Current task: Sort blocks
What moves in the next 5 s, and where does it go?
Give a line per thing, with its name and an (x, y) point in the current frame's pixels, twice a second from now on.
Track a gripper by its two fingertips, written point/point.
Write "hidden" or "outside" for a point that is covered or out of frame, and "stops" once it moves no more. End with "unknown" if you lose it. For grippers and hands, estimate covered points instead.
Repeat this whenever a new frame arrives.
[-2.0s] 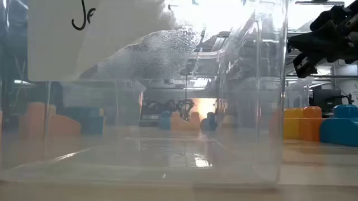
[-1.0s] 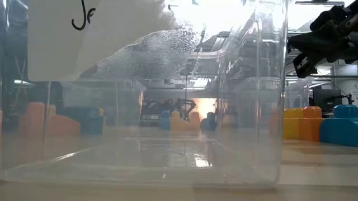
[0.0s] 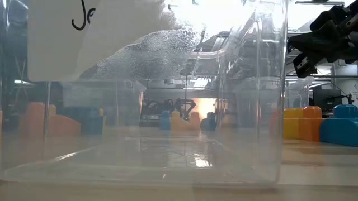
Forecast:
robot's left gripper: (92, 40)/(92, 40) (92, 40)/(92, 40) (92, 40)/(92, 40) (90, 10)/(90, 10) outside outside outside (17, 120)/(31, 115) (36, 113)/(46, 111) (38, 122)/(43, 121) (108, 23)/(111, 17)

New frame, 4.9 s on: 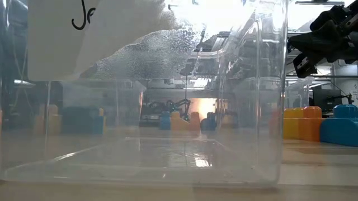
robot's left gripper: (89, 37)/(91, 29) (103, 58)/(106, 58) (105, 67)/(112, 65) outside outside outside (10, 80)/outside outside outside outside outside

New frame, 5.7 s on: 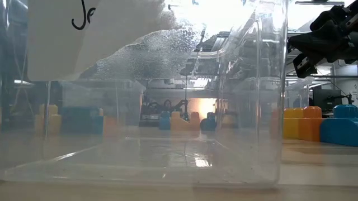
clear plastic bin with torn label: (140, 89) (140, 89) (140, 89) (140, 89) (140, 89) (140, 89) (141, 87) (141, 87) (140, 87) (134, 85) (129, 83)
robot's left gripper: (104, 34)/(104, 33) (104, 53)/(108, 54) (116, 40)/(122, 30) (29, 16)/outside (155, 44)/(159, 33) (190, 74)/(198, 70) (194, 94)/(202, 94) (199, 94)/(204, 94) (220, 87)/(227, 86) (199, 103)/(208, 103) (189, 112)/(198, 113)

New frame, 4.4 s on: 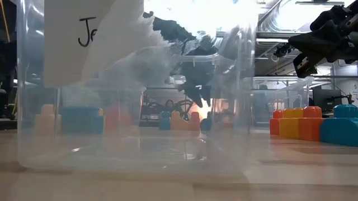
small orange block: (193, 122) (190, 122) (190, 122) (190, 122) (190, 122) (190, 122) (193, 119) (187, 67) hidden hidden (120, 122)
robot's left gripper: (201, 102)/(210, 101) (190, 111)/(199, 111) (189, 103)/(197, 104) (187, 108)/(194, 108) (189, 109)/(195, 109) (189, 110)/(193, 110) (191, 109)/(193, 109) (190, 54)/(192, 54) (137, 44)/(139, 44) (102, 50)/(108, 51) (123, 47)/(131, 43)

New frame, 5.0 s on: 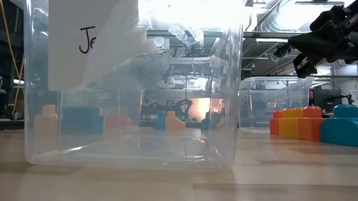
long orange block: hidden hidden hidden hidden hidden hidden hidden (278, 7) hidden (182, 51) (170, 94)
robot's left gripper: (123, 47)/(131, 43) outside outside outside outside outside outside outside outside outside outside
robot's right gripper: (290, 42)/(290, 42) (289, 41)/(289, 41) outside outside outside outside outside outside outside outside outside

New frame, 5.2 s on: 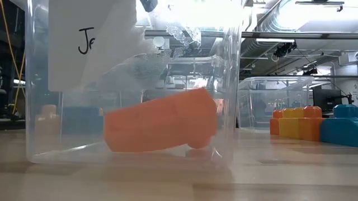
clear plastic bin with torn label: (132, 82) (132, 82) (132, 82) (132, 82) (132, 82) (128, 84) (124, 86) (124, 87) (125, 88) (128, 87) (128, 87)
long orange block: (162, 122) (161, 138) (161, 138) (161, 138) (161, 138) (161, 139) (160, 140) (161, 140) (162, 141) (167, 136) (167, 136)
robot's left gripper: outside outside outside (183, 31)/outside (171, 96)/(159, 69) (170, 101)/(150, 81) (190, 95)/(175, 84) (188, 102)/(177, 87) (185, 117)/(175, 106) (184, 109)/(177, 101) (179, 103)/(172, 92)

